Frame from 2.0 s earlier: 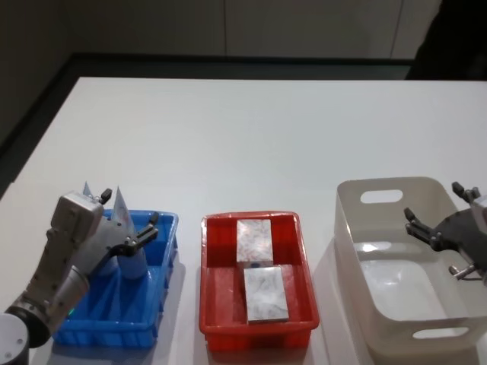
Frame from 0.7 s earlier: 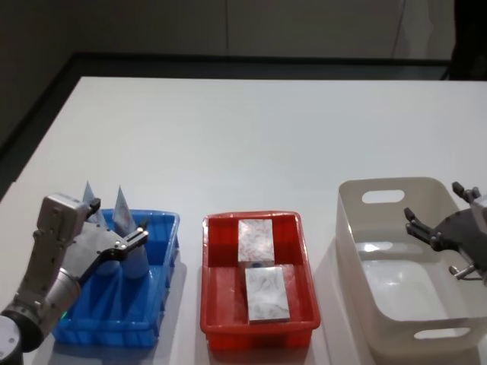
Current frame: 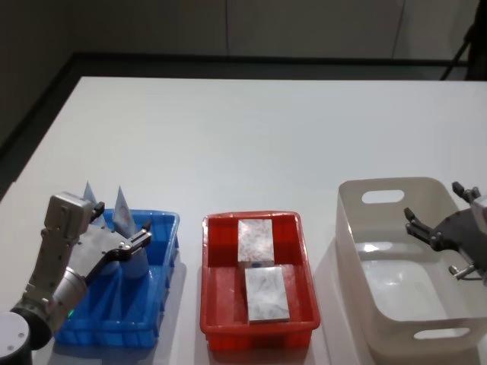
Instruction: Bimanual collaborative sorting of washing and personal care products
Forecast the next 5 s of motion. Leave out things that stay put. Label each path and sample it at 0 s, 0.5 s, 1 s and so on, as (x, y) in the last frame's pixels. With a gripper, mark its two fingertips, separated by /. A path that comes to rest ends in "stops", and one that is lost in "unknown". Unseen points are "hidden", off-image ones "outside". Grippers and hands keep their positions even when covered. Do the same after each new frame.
light blue and white tube: (129, 236) (129, 236) (129, 236) (129, 236) (129, 236) (129, 236) (129, 236) (130, 236) (131, 235) (131, 230) (128, 219)
left gripper: (102, 205)/(149, 222) (105, 205)/(151, 222) (113, 205)/(158, 223) (110, 206)/(154, 224) (107, 208)/(151, 225) (108, 208)/(151, 225) (114, 210)/(146, 222) (119, 212)/(142, 221) (122, 215)/(137, 221) (124, 212)/(133, 216) (122, 202)/(131, 206)

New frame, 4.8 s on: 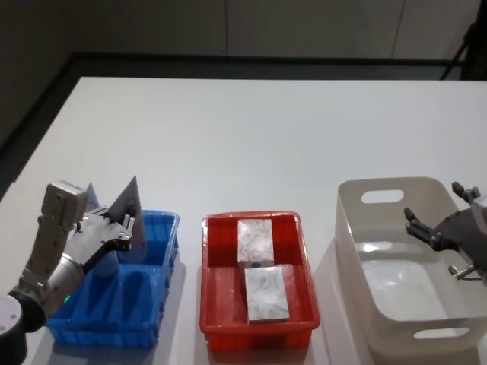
light blue and white tube: (129, 223) (126, 213) (121, 216) (126, 217) (151, 220) (180, 226) (209, 233) (237, 236) (256, 243) (273, 253) (286, 257)
left gripper: (123, 205)/(132, 208) (119, 198)/(128, 202) (114, 202)/(122, 205) (121, 203)/(128, 208) (146, 207)/(153, 213) (176, 213)/(182, 220) (205, 220)/(211, 227) (232, 221)/(238, 229) (253, 228)/(258, 237) (272, 236)/(276, 246) (285, 238)/(290, 249)

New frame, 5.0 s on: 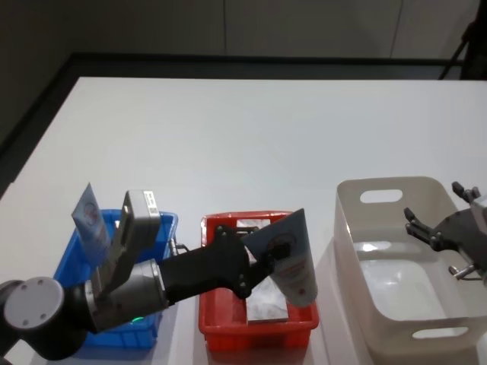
right gripper: (406, 211)/(455, 185) (406, 211)/(455, 185) (406, 212)/(454, 185) (406, 213)/(454, 186) (401, 221)/(447, 192) (385, 239)/(425, 203) (371, 254)/(406, 213) (361, 263)/(392, 217) (351, 276)/(377, 226) (336, 287)/(358, 234) (324, 291)/(342, 238)

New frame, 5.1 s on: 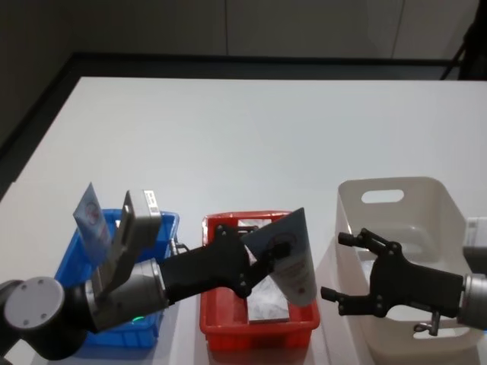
left gripper: (285, 237)/(290, 249) (285, 237)/(290, 249) (285, 237)/(290, 249) (285, 237)/(290, 249) (285, 237)/(290, 249) (285, 237)/(290, 249) (285, 237)/(290, 249) (285, 237)/(290, 249) (285, 237)/(290, 249) (284, 235)/(291, 250) (280, 225)/(295, 258)
right gripper: (322, 292)/(339, 238) (311, 291)/(329, 237) (300, 291)/(316, 237) (289, 294)/(305, 239) (282, 295)/(297, 240) (280, 293)/(294, 240) (277, 291)/(291, 240) (278, 287)/(289, 247) (279, 283)/(288, 253) stops

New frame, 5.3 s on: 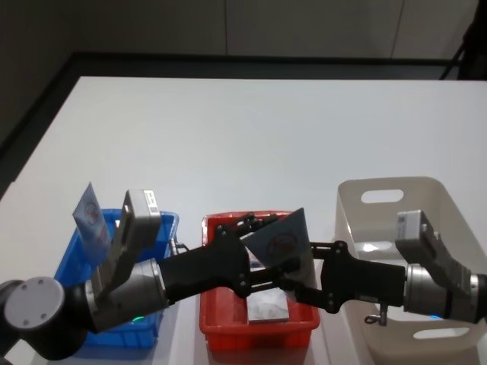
light blue and white tube: (286, 255) (287, 257) (292, 255) (316, 239) (344, 220) (367, 202) (388, 185) (394, 179) (394, 176) (391, 174) (387, 175)
right gripper: (279, 283)/(288, 253) (279, 284)/(288, 254) (285, 283)/(294, 253) (307, 266)/(318, 239) (332, 247)/(346, 222) (354, 228)/(371, 206) (374, 210)/(393, 191) (381, 203)/(398, 185) (382, 199)/(399, 182) (380, 197)/(396, 181) (378, 197)/(393, 182)

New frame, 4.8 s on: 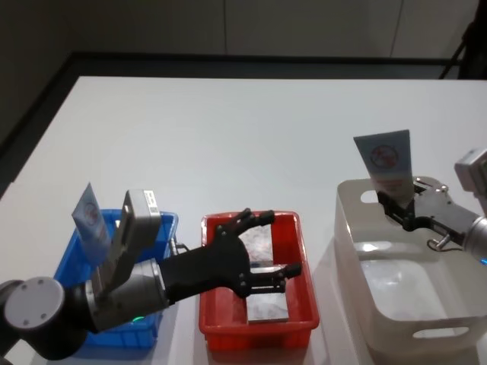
light blue and white tube: (389, 173) (384, 177) (381, 182) (378, 188) (375, 194) (371, 198) (370, 198) (363, 207) (361, 209) (361, 215) (361, 227)
right gripper: (378, 195)/(394, 180) (377, 199)/(392, 184) (375, 204)/(389, 189) (373, 210)/(387, 194) (371, 216)/(385, 200) (367, 219)/(381, 203) (365, 220)/(380, 203) (360, 224)/(392, 202) (360, 224)/(393, 202) (360, 220)/(394, 197) (365, 218)/(400, 195)

